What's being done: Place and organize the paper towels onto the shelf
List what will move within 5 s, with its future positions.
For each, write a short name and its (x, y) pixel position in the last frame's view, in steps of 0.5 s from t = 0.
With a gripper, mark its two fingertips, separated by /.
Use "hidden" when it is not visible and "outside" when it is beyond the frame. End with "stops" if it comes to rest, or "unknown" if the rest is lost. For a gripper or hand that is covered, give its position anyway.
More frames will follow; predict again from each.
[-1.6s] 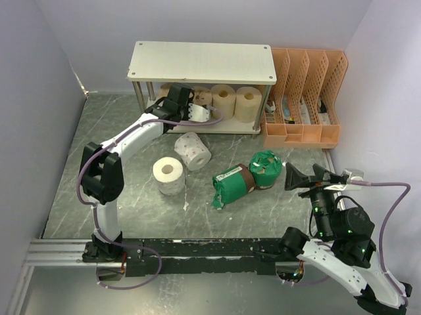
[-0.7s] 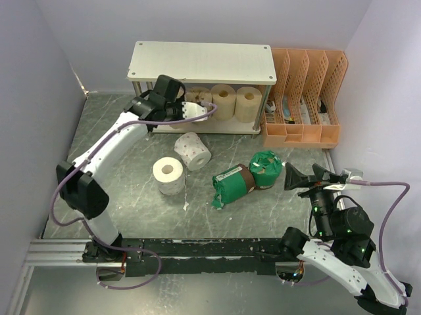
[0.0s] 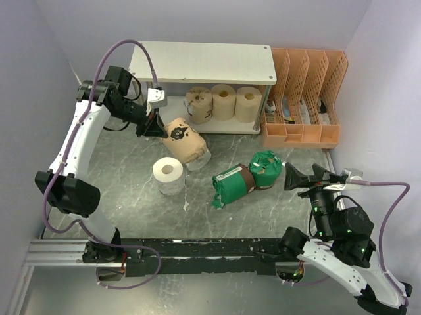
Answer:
brown paper-wrapped roll with black print: (184, 140) (184, 172) (184, 204) (183, 218) (182, 218) (182, 218) (182, 218) (182, 218) (181, 218) (180, 221) (180, 224)
robot's left gripper: (169, 135)/(169, 135) (174, 131)/(177, 140) (168, 123)/(175, 134) (163, 130)/(168, 136) (167, 134)/(167, 134) (167, 133)/(167, 133) (165, 132)/(172, 146) (184, 185)/(183, 204) (188, 196)/(186, 211) (185, 204)/(183, 219) (183, 212)/(182, 215)
robot's right gripper: (289, 162)/(314, 163) (253, 145)/(282, 140) (230, 133)/(258, 121) (251, 150)/(279, 141) (260, 156)/(289, 148) (263, 161)/(291, 155) (265, 162)/(293, 156) (269, 164)/(297, 159) (271, 164)/(299, 159) stops

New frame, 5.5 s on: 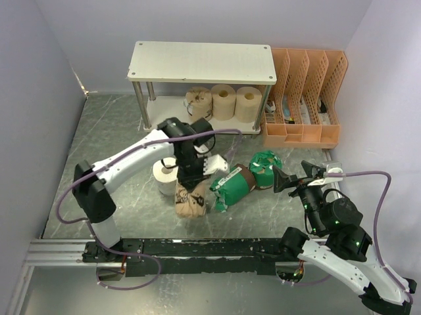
brown paper-wrapped roll with black print: (191, 196) (173, 130) (169, 105) (173, 111) stops
robot's left gripper: (192, 190)/(192, 192) (175, 125)/(175, 129) (174, 106)/(176, 112) (173, 93)/(180, 113) (177, 113)/(183, 137) (117, 133)/(136, 157) (95, 160)/(122, 167) (93, 156)/(119, 161) (90, 156)/(117, 160) stops
robot's right gripper: (275, 165)/(302, 160) (274, 165)/(302, 160) (275, 165)/(302, 160) (276, 165)/(303, 160) (276, 164)/(303, 160) (252, 166)/(279, 158) (197, 171)/(216, 149) (167, 193)/(174, 169) (159, 193)/(165, 170) (157, 179)/(159, 170) (159, 176)/(159, 175)

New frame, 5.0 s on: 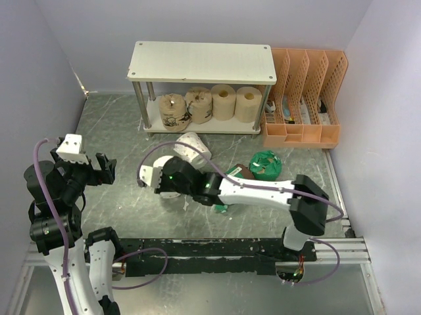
white patterned paper towel roll: (168, 177) (163, 119) (164, 56) (165, 54) (164, 53) (160, 55) stops
robot's left gripper: (88, 156)/(115, 159) (86, 156)/(113, 159) (80, 159)/(109, 160) (75, 162)/(105, 162) (74, 162)/(105, 162) (74, 162)/(104, 162) (74, 161)/(104, 161) stops
robot's right gripper: (159, 174)/(159, 173) (150, 121)/(150, 120) (148, 58)/(148, 58) (150, 41)/(151, 41) (154, 34)/(157, 31) (136, 46)/(162, 28) (156, 147)/(184, 139) (191, 143)/(217, 151) (166, 150)/(193, 152) (208, 101)/(238, 93) (186, 155)/(204, 160)

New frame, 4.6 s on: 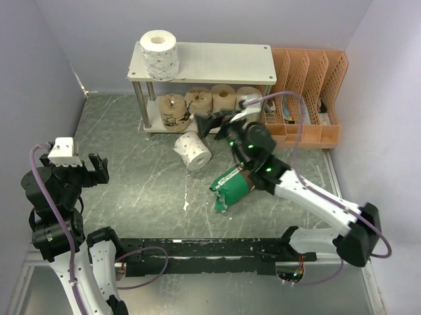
white patterned paper towel roll: (193, 151) (193, 151) (193, 151) (193, 150) (193, 142) (191, 101) (210, 89) (209, 54) (201, 56) (201, 52) (202, 52)
robot's right gripper: (195, 115)/(219, 110) (186, 152)/(203, 159) (185, 155)/(201, 164) (188, 151)/(202, 159) (197, 152)/(199, 152) (195, 108)/(199, 106) (205, 96)/(208, 92) (205, 65)/(208, 61) (196, 69)/(198, 65) (197, 64)/(199, 59) (196, 67)/(200, 60)

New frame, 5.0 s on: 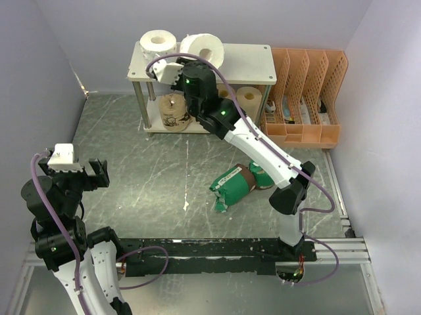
white patterned paper towel roll: (159, 55) (159, 55) (159, 55) (159, 55) (159, 55) (158, 55) (152, 54) (148, 54) stops
white patterned paper towel roll: (202, 53) (209, 53) (210, 53) (210, 53) (208, 52) (194, 52) (185, 51) stops
robot's right gripper: (196, 67)/(200, 60) (196, 57)/(203, 48) (220, 47)/(249, 37) (264, 31)/(292, 37) (234, 44)/(260, 46) (214, 43)/(240, 44) (201, 49)/(226, 49) (211, 111)/(243, 106) (224, 195)/(250, 188) (218, 199)/(241, 191) (227, 192)/(241, 187)

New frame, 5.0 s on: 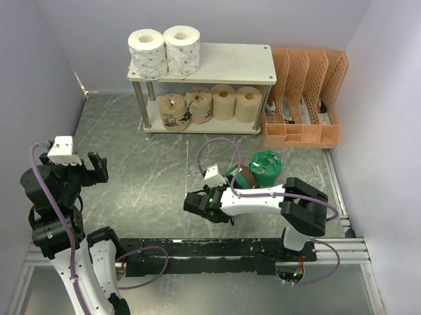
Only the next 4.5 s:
green and brown wrapped roll: (232, 186) (230, 183) (218, 160) (223, 89) (236, 63) (240, 53) (236, 53) (226, 55) (222, 53) (217, 48)
robot's right gripper: (227, 192)/(241, 187) (234, 188)/(237, 187) (226, 171)/(230, 172) (228, 102)/(232, 104) (250, 67)/(251, 71) (238, 54)/(238, 59) (237, 61)/(238, 66) (237, 48)/(238, 60) (231, 42)/(233, 62) (219, 40)/(225, 65)

